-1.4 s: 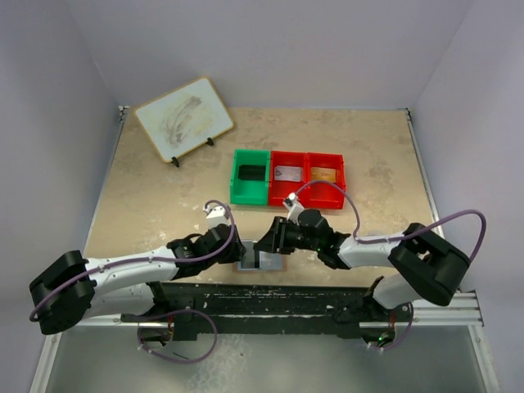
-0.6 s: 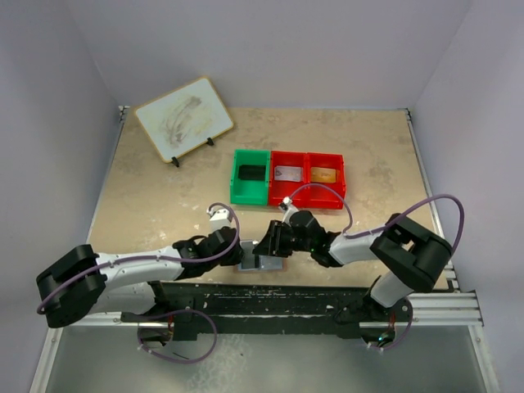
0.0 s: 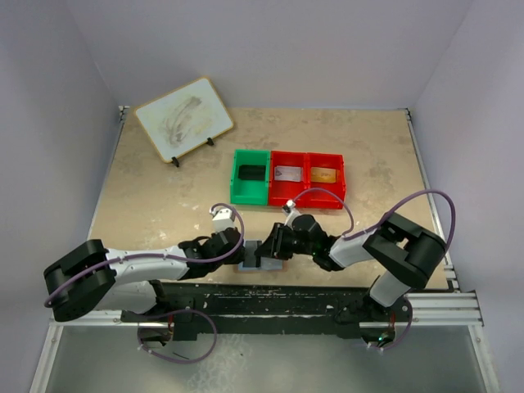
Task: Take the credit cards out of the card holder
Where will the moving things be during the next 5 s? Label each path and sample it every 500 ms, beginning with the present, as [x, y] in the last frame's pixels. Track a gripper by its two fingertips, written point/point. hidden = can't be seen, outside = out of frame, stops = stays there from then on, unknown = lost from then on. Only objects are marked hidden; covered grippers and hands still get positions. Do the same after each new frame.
black credit card: [252, 254] [253, 254] [255, 254] [255, 254] [255, 254] [255, 254] [257, 254] [265, 243] [269, 207] hidden hidden
robot's left gripper: [243, 251]/[245, 251] [241, 252]/[243, 252] [241, 254]/[248, 254] [249, 253]/[256, 253] [246, 255]/[247, 255] [246, 255]/[247, 254] [245, 254]/[246, 254] [242, 253]/[243, 253] [218, 238]/[237, 236] [191, 224]/[213, 218] [162, 215]/[188, 205]
robot's right gripper: [256, 252]/[259, 253] [257, 256]/[257, 256] [263, 256]/[263, 256] [262, 254]/[262, 254] [261, 253]/[261, 253] [257, 252]/[259, 252] [258, 253]/[258, 253] [265, 243]/[265, 243] [281, 211]/[281, 211] [253, 179]/[253, 179] [248, 174]/[248, 174]

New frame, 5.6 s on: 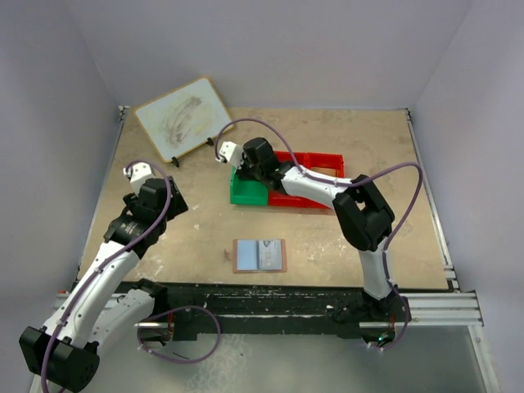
robot's left gripper: [153, 211]/[178, 200] [153, 210]/[178, 199] [156, 209]/[181, 199] [158, 209]/[182, 200] [158, 209]/[182, 199] [160, 209]/[183, 200] [160, 209]/[184, 200] [163, 209]/[187, 200] [197, 212]/[218, 207] [225, 221]/[246, 220] [237, 231]/[256, 234]
robot's right gripper: [252, 165]/[252, 165] [251, 162]/[251, 162] [250, 163]/[250, 163] [252, 165]/[252, 164] [253, 171]/[254, 162] [253, 173]/[255, 162] [251, 174]/[254, 161] [260, 167]/[277, 150] [273, 230]/[290, 227] [266, 269]/[278, 267] [261, 275]/[273, 275]

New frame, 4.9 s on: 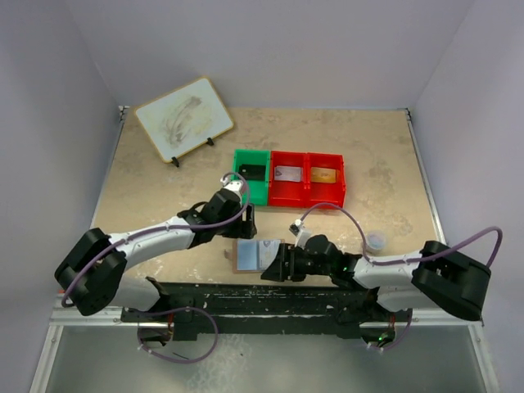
brown card holder with blue sleeves: [260, 255] [260, 255] [259, 257] [271, 260] [270, 258] stops
silver credit card: [270, 255] [270, 250] [265, 247] [264, 253] [262, 255] stops
robot's left gripper: [236, 229]/[255, 232] [244, 241]/[261, 246] [245, 256]/[262, 261] [262, 275]/[278, 280] [271, 275]/[288, 280] [243, 256]/[258, 259] [242, 246]/[260, 247] [245, 247]/[259, 246] [253, 246]/[264, 246] [253, 249]/[261, 250] [251, 253]/[256, 254]
robot's right gripper: [262, 276]/[274, 276] [264, 262]/[278, 267] [267, 243]/[282, 250] [250, 236]/[266, 237] [251, 234]/[270, 233] [270, 236]/[285, 240] [266, 245]/[276, 248] [264, 252]/[271, 254] stops

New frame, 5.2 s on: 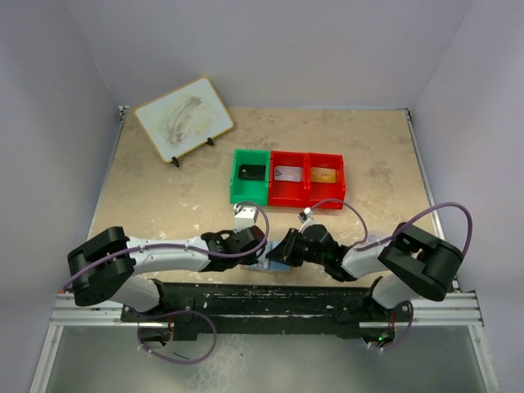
silver credit card: [260, 255] [262, 255] [264, 256] [265, 256] [266, 256] [268, 256] [270, 256] [271, 256] [272, 255] [277, 241] [286, 212]
robot's left gripper: [251, 254]/[255, 254] [251, 253]/[255, 254] [252, 253]/[256, 253] [253, 253]/[256, 254] [253, 253]/[256, 254] [252, 253]/[256, 254] [263, 248]/[271, 249] [260, 255]/[265, 255] [260, 254]/[263, 255] [254, 251]/[259, 251] [225, 236]/[247, 237]
robot's right gripper: [266, 256]/[268, 257] [267, 257]/[267, 257] [271, 257]/[271, 257] [273, 258]/[275, 259] [270, 257]/[270, 257] [275, 255]/[275, 255] [275, 255]/[275, 256] [274, 255]/[275, 256] [272, 254]/[272, 254] [284, 249]/[284, 249] [295, 233]/[295, 233]

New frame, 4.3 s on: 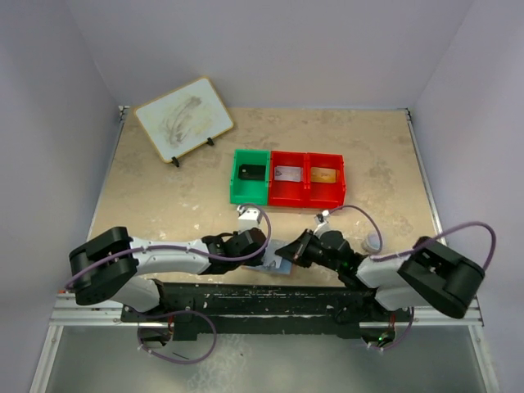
silver credit card: [273, 255] [282, 226] [291, 197] [299, 169] hidden hidden hidden hidden hidden hidden hidden
robot's left gripper: [258, 253]/[262, 254] [244, 244]/[255, 244] [209, 220]/[234, 221] [171, 205]/[199, 200] [165, 209]/[194, 205] stops
robot's right gripper: [276, 252]/[276, 252] [290, 242]/[290, 242] [302, 207]/[302, 207] [301, 174]/[301, 174] [286, 166]/[286, 166] [288, 171]/[288, 171] [289, 171]/[289, 171] [290, 165]/[290, 165] [289, 168]/[290, 164] [289, 171]/[291, 162] [287, 173]/[291, 162]

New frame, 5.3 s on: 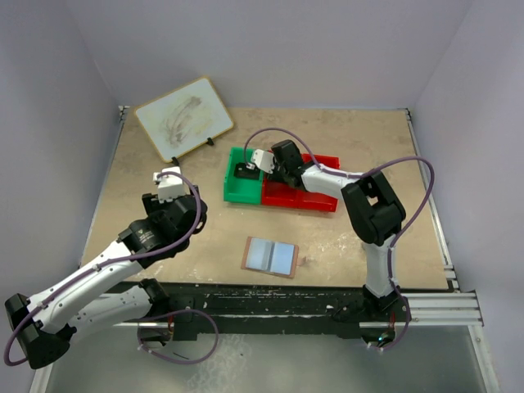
brown card holder with blue sleeves: [270, 257] [270, 257] [270, 257] [270, 257] [270, 257] [270, 257] [270, 257] [268, 256] [264, 254] [260, 252] [260, 251]
robot's left gripper: [163, 208]/[192, 203] [164, 208]/[192, 203] [164, 208]/[193, 203] [162, 207]/[190, 203] [154, 207]/[183, 199] [148, 207]/[178, 198] [149, 207]/[179, 198] [151, 207]/[180, 199] [192, 220]/[214, 215] [243, 246]/[259, 246] [248, 248]/[264, 247]
robot's right gripper: [287, 175]/[291, 163] [286, 177]/[290, 164] [284, 174]/[291, 159] [277, 152]/[295, 144] [249, 224]/[270, 224] [246, 244]/[264, 245] [252, 251]/[271, 253] [255, 250]/[269, 252] [254, 246]/[263, 248] stops

